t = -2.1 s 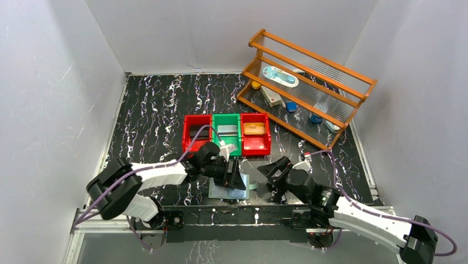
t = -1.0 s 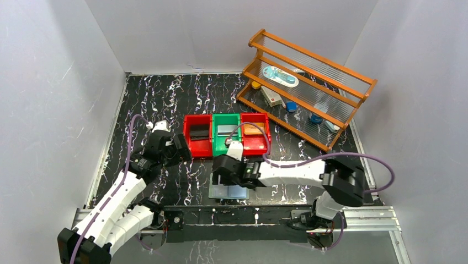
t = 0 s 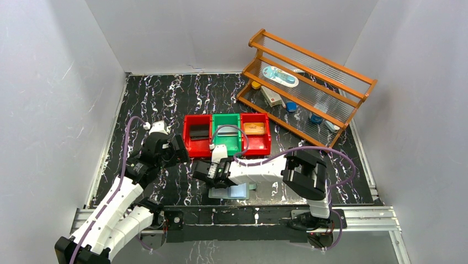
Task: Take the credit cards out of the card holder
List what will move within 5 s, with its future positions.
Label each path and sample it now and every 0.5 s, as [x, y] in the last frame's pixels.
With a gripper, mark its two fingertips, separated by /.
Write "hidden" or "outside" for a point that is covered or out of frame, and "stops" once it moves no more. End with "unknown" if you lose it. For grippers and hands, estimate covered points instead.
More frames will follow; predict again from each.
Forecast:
left gripper: [187, 160]/[180, 136] [189, 161]/[181, 137] [189, 161]/[182, 138] [189, 161]/[182, 138] [190, 161]/[183, 138] [197, 163]/[189, 142] [210, 175]/[202, 161] [213, 178]/[205, 166] [215, 186]/[208, 173] [221, 188]/[215, 176] [229, 187]/[224, 174]
right gripper: [193, 175]/[200, 179] [206, 180]/[212, 182] [211, 182]/[218, 183] [208, 182]/[214, 182] [211, 182]/[218, 183] [212, 179]/[220, 181] [212, 177]/[221, 181] [213, 178]/[221, 181] [212, 177]/[221, 180] [215, 175]/[225, 178] [223, 171]/[234, 174]

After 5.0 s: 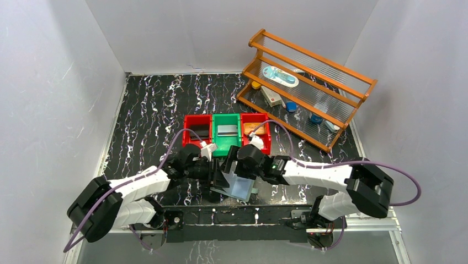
grey credit card with black stripe: hidden [236, 185] [236, 185] [236, 187] [235, 188] [234, 187] [233, 185] [231, 182] [229, 181] [226, 180] [216, 173]
left gripper: [229, 187]/[223, 174] [242, 188]/[237, 176] [232, 181]/[228, 171] [232, 180]/[228, 167] [235, 181]/[230, 167] [234, 182]/[230, 170] [232, 183]/[228, 174] [230, 184]/[227, 178] [226, 183]/[224, 177] [223, 182]/[221, 176] [214, 176]/[213, 171]
right gripper: [222, 171]/[234, 174] [238, 171]/[247, 176] [236, 173]/[245, 178] [235, 178]/[244, 183] [236, 181]/[244, 185] [236, 181]/[244, 185] [235, 180]/[243, 185] [233, 179]/[242, 185] [234, 180]/[243, 185] [235, 180]/[243, 185] [227, 179]/[236, 183]

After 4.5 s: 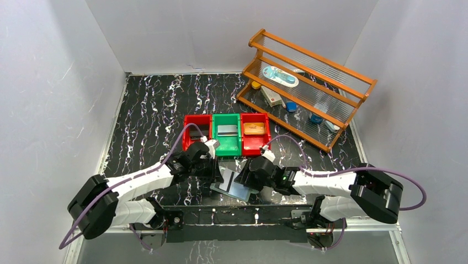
grey credit card with black stripe: [226, 179] [215, 173] [208, 168] [213, 166] [219, 165] [223, 164] [227, 164] [230, 164] [230, 166] [230, 167] [229, 155]
left gripper: [223, 182]/[221, 176] [214, 176]/[212, 171] [208, 172]/[206, 167] [212, 171]/[210, 166] [216, 169]/[215, 166] [219, 168]/[219, 166] [223, 168]/[222, 166] [225, 168]/[224, 166] [226, 170]/[225, 167] [226, 170]/[226, 167] [211, 164]/[209, 153]
right gripper: [235, 180]/[244, 185] [226, 179]/[235, 183] [222, 177]/[230, 182] [227, 174]/[237, 179] [233, 170]/[243, 176] [235, 168]/[245, 174] [234, 169]/[239, 172] [233, 169]/[235, 171] [233, 168]/[235, 170] [233, 167]/[235, 169] [231, 155]/[233, 158]

